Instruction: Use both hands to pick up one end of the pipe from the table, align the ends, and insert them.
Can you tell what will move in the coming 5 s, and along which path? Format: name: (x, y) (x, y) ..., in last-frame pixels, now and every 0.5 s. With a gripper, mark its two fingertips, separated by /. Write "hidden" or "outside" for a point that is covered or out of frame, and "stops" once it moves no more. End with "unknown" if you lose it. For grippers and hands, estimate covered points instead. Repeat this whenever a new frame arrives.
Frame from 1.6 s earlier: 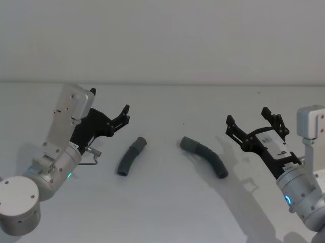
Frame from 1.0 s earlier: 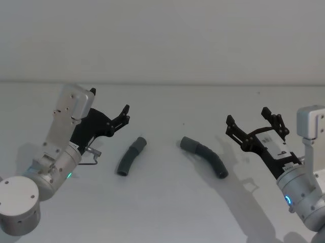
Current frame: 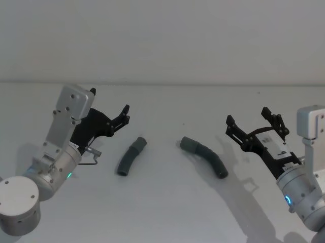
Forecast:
robot's left gripper: (95, 91)/(128, 108) (97, 89)/(129, 106) (108, 93)/(138, 110) (118, 114)/(147, 128) (118, 136)/(147, 150) (116, 143)/(145, 157) (114, 146)/(143, 159) (116, 147)/(145, 159) (118, 149)/(146, 161) (120, 152)/(147, 164) (122, 154)/(147, 164)
robot's right gripper: (230, 119)/(264, 111) (229, 117)/(262, 109) (215, 105)/(246, 94) (204, 103)/(232, 91) (201, 119)/(226, 107) (199, 133)/(224, 120) (196, 147)/(221, 132) (194, 156)/(218, 142) (194, 159)/(216, 145) (195, 158)/(214, 146) (200, 155)/(209, 149)

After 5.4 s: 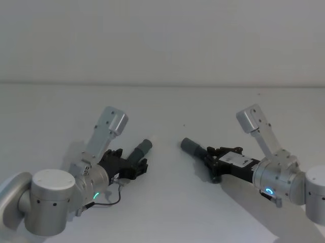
robot's left gripper: (123, 155)/(146, 165) (124, 155)/(145, 165) (121, 155)/(149, 167) (122, 155)/(147, 166) (123, 155)/(146, 165) (124, 156)/(145, 165) (125, 156)/(143, 164) (127, 157)/(142, 164) (128, 158)/(140, 163) stops

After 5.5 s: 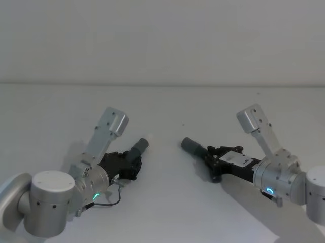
gray hose with white connector: (133, 155) (135, 143) (137, 133) (140, 128) stops
gray hose with wide socket: (205, 156) (209, 156) (212, 155) (212, 155) (212, 155) (212, 155) (212, 155) (213, 155) (214, 154) (213, 155) (217, 153)
robot's left gripper: (129, 157)/(139, 161) (131, 145)/(140, 151) (133, 130)/(142, 138) (137, 124)/(144, 134) stops
robot's right gripper: (203, 153)/(209, 150) (210, 143)/(216, 138) (219, 139)/(224, 134) (219, 146)/(230, 135) (214, 152)/(233, 133) (203, 152)/(225, 133) (201, 155)/(223, 137) (202, 161)/(223, 143) (204, 160)/(220, 148) (210, 157)/(216, 152) (213, 155)/(219, 150)

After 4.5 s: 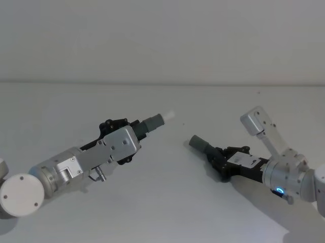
gray hose with white connector: (142, 129) (142, 129) (142, 129) (144, 129) (145, 129) (148, 129) stops
gray hose with wide socket: (213, 155) (217, 153) (226, 145) (232, 137) (235, 129) (229, 123) (223, 120) (218, 116) (213, 113) (208, 113) (206, 114)
robot's right gripper: (210, 157)/(216, 152) (213, 155)/(219, 150) (223, 147)/(229, 140) (232, 141)/(237, 132) (235, 134)/(238, 124) (230, 126)/(232, 115) (224, 124)/(225, 113) (219, 118)/(220, 107) (213, 117)/(213, 106) (208, 117)/(208, 106) (206, 117)/(206, 106)

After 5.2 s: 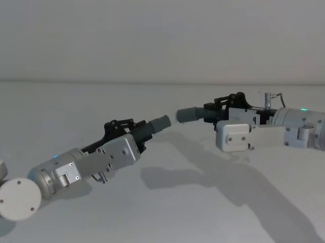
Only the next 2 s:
gray hose with wide socket: (206, 114) (207, 116) (206, 119) (204, 123) (204, 124)
robot's right gripper: (206, 118)/(206, 107) (208, 119)/(208, 108) (204, 125)/(204, 114) (201, 129)/(201, 118) (200, 130)/(200, 119)

